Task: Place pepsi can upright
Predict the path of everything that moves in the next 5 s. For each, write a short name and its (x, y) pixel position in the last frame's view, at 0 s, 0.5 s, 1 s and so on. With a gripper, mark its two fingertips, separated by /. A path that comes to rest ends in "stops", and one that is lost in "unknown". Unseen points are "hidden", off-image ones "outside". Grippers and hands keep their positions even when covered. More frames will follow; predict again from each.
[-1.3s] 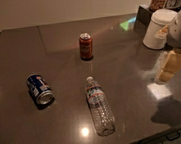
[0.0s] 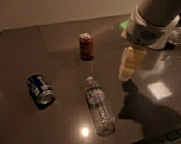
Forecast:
robot gripper: (123, 79)/(123, 35) (99, 82)/(102, 37) (76, 87)/(85, 41) (56, 92)/(72, 47) (45, 91)/(67, 53) (38, 92)/(63, 56) (30, 95)/(59, 59) (23, 98)/(53, 62) (18, 102)/(49, 65) (22, 100)/(50, 68) (32, 94)/(47, 76)

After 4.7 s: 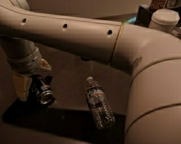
blue pepsi can: (40, 89) (44, 86) (45, 83) (43, 79) (43, 77) (43, 75) (43, 74) (43, 73) (44, 73) (45, 73) (47, 74)
robot gripper: (23, 100)/(50, 69) (33, 92)/(46, 77) (33, 88)/(44, 75) (31, 84)/(41, 70) (30, 79)/(38, 66) (29, 76)/(35, 62) (31, 75)/(36, 60) (33, 74)/(38, 58) (35, 73)/(40, 58) (38, 74)/(42, 58) (40, 74)/(43, 59)

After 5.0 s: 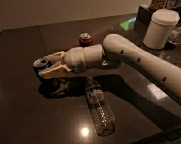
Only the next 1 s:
robot gripper: (40, 74)/(43, 59) (43, 77)/(47, 57) (46, 87)/(52, 50)

